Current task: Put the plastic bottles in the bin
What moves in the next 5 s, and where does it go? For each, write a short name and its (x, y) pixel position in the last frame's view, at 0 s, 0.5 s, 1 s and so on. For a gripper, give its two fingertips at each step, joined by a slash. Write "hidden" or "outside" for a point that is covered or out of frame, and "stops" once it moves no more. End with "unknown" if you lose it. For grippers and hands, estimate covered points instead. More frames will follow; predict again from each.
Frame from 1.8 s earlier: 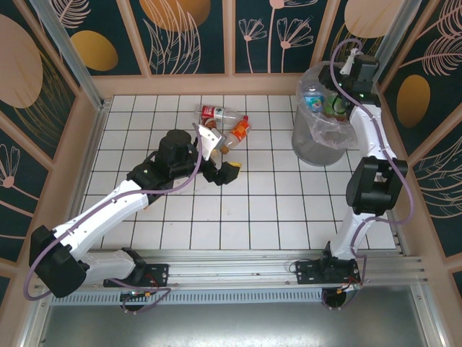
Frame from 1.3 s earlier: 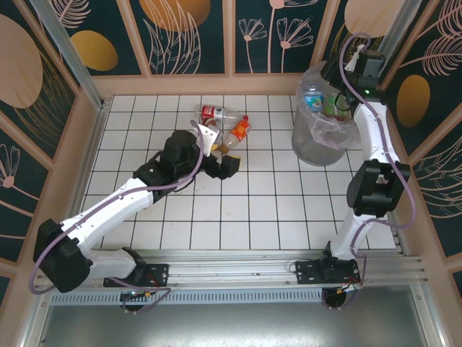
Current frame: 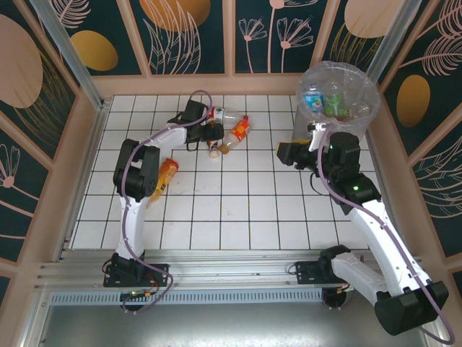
brown coffee bottle: (212, 138) (212, 140) (214, 147) (234, 158) (240, 163) (246, 167) (247, 165) (267, 140) (314, 103) (341, 95) (352, 95)
robot's left gripper: (200, 136)/(219, 133) (204, 139)/(217, 138) (204, 145)/(214, 143) (237, 161)/(245, 163) (246, 165)/(252, 169) (248, 165)/(254, 171) (248, 165)/(255, 171) (237, 151)/(251, 164) (229, 151)/(246, 166) (228, 156)/(244, 170) (227, 158)/(243, 171)
robot's right gripper: (278, 144)/(291, 143) (279, 147)/(292, 147) (272, 150)/(284, 152) (256, 141)/(269, 146) (249, 141)/(262, 145) (248, 141)/(260, 145) (244, 147)/(251, 149) (262, 120)/(271, 122) (325, 71)/(341, 74) (360, 76)/(376, 84) (364, 72)/(379, 78)

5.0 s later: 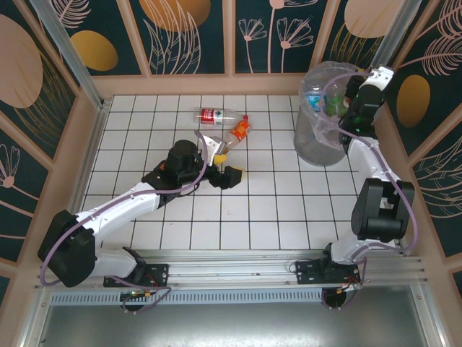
brown coffee bottle: (352, 95) (350, 93) (344, 90) (344, 91) (340, 89) (337, 86) (332, 79) (330, 84) stops
robot's left gripper: (227, 158)/(243, 171) (227, 160)/(244, 172) (227, 160)/(244, 172) (227, 161)/(244, 173) (227, 160)/(244, 173) (227, 160)/(244, 173) (227, 160)/(244, 173) (225, 155)/(244, 165) (219, 143)/(237, 149) (222, 138)/(240, 146) (225, 143)/(236, 148)
robot's right gripper: (364, 72)/(378, 78) (353, 69)/(368, 73) (346, 66)/(361, 69) (347, 66)/(363, 69) (341, 64)/(356, 66) (333, 70)/(352, 71) (322, 76)/(343, 78) (325, 70)/(347, 73) (313, 92)/(335, 95) (299, 115)/(319, 116) (297, 131)/(315, 133)

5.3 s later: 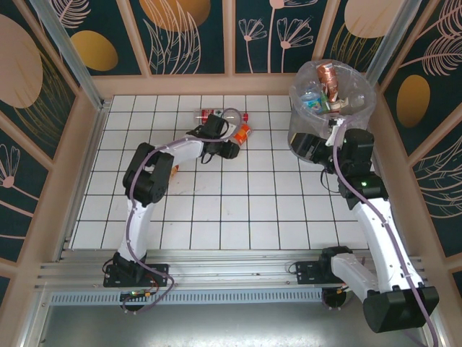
orange-label bottle with gold cap: (238, 138) (250, 145) (257, 148) (275, 132) (321, 94) (342, 84) (331, 99) (332, 100) (333, 102) stops
clear bottle with red label and cap: (219, 117) (219, 119) (219, 120) (219, 121) (219, 121) (219, 121) (219, 121) (219, 121) (219, 121) (220, 121) (220, 129)
robot's left gripper: (226, 147)/(235, 150) (241, 150)/(248, 154) (253, 158)/(259, 162) (249, 152)/(263, 162) (238, 146)/(256, 157) (228, 144)/(248, 156) (206, 132)/(229, 139) (203, 116)/(223, 127) (202, 100)/(221, 107) (203, 107)/(222, 108) (210, 118)/(228, 119)
robot's right gripper: (294, 137)/(310, 141) (271, 135)/(284, 143) (262, 132)/(272, 138) (270, 123)/(278, 127) (333, 75)/(347, 81) (343, 61)/(360, 64) (320, 79)/(341, 77) (316, 74)/(344, 72) (307, 93)/(335, 93) (287, 117)/(310, 116) (266, 148)/(284, 152)

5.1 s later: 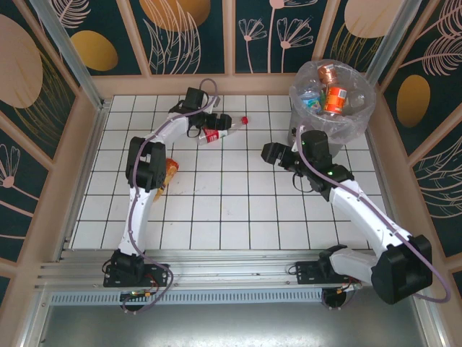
clear bottle with red label and cap: (220, 131) (235, 142) (250, 154) (261, 163) (257, 159) (260, 156) (283, 110) (305, 63) (355, 61) (360, 73) (354, 69)
robot's left gripper: (212, 122)/(228, 123) (226, 141)/(241, 143) (230, 164)/(245, 163) (220, 159)/(237, 163) (210, 154)/(229, 160) (208, 156)/(228, 162) (207, 156)/(226, 163) (202, 150)/(222, 158) (194, 149)/(215, 158) (178, 149)/(204, 153) (162, 161)/(188, 162)
robot's right gripper: (264, 150)/(282, 155) (261, 149)/(279, 156) (260, 153)/(277, 161) (257, 149)/(275, 156) (254, 151)/(270, 154) (253, 156)/(269, 157) (252, 134)/(265, 133) (284, 74)/(301, 74) (349, 73)/(366, 76) (352, 81)/(367, 84) (344, 81)/(359, 83)

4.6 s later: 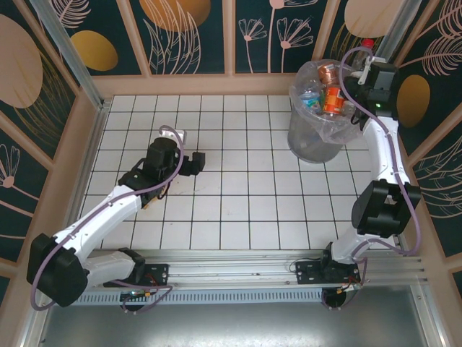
clear bottle with red label and cap: (358, 75) (353, 68) (328, 73) (326, 81) (328, 86) stops
yellow-orange juice bottle: (160, 182) (160, 182) (160, 182) (160, 182) (160, 182) (162, 184) (182, 171) (215, 149) (242, 137) (251, 138) (256, 138)
robot's left gripper: (173, 151)/(199, 154) (159, 162)/(185, 162) (154, 173)/(180, 173) (150, 176)/(176, 176) (150, 175)/(176, 177) (146, 183)/(171, 184) (161, 185)/(174, 185) (211, 146)/(220, 147) (243, 140)/(250, 142) (254, 144)/(260, 147) (253, 140)/(263, 144)
robot's right gripper: (349, 82)/(364, 85) (343, 78)/(359, 80) (320, 77)/(335, 76) (314, 83)/(335, 81) (318, 71)/(344, 71) (297, 93)/(322, 90) (295, 107)/(317, 107) (277, 117)/(291, 121) (246, 128)/(259, 129) (244, 124)/(256, 125) (248, 121)/(256, 121)

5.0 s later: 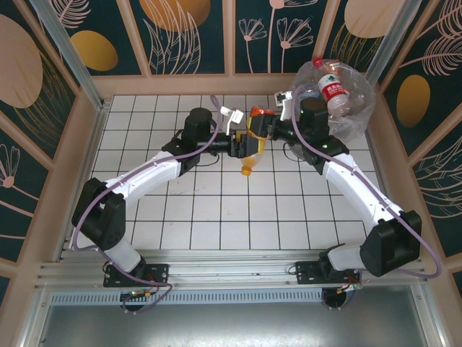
yellow-orange juice bottle: (256, 138) (300, 108) (344, 81) (363, 61) (358, 72) (353, 83) (352, 90) (353, 96) (354, 98) stops
robot's left gripper: (254, 140)/(263, 144) (235, 116)/(251, 129) (227, 135)/(243, 151) (227, 139)/(242, 155) (227, 140)/(242, 157) (227, 141)/(242, 158) (227, 141)/(242, 158) (227, 141)/(242, 158) (227, 145)/(242, 162) stops
robot's right gripper: (248, 121)/(256, 121) (294, 91)/(305, 91) (344, 60)/(362, 63) (373, 34)/(394, 38) (354, 50)/(372, 50) (350, 64)/(370, 64) (343, 66)/(366, 68) (345, 62)/(370, 70) (361, 69)/(374, 74) (357, 82)/(366, 85) (351, 66)/(364, 70)

